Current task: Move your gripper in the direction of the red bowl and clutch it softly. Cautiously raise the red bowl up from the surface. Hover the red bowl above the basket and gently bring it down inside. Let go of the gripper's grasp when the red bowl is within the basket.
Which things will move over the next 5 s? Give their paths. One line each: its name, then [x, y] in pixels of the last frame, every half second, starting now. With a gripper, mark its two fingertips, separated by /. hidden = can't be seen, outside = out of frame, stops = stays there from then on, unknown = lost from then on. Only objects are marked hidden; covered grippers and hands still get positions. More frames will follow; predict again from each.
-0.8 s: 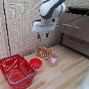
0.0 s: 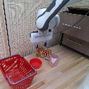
red bowl: [36, 64] [36, 64] [36, 64] [36, 64] [35, 64] [34, 64] [34, 59] [35, 50] [35, 42] [29, 44] [21, 52]
gripper: [45, 46]/[38, 47] [45, 53]/[37, 55] [45, 60]/[37, 62] [44, 61]/[36, 63] [42, 61]/[38, 62] [40, 61]/[40, 61] [40, 56]/[40, 56] [41, 47]/[40, 47] [41, 38]/[41, 38] [34, 35]/[34, 35] [25, 41]/[24, 41]

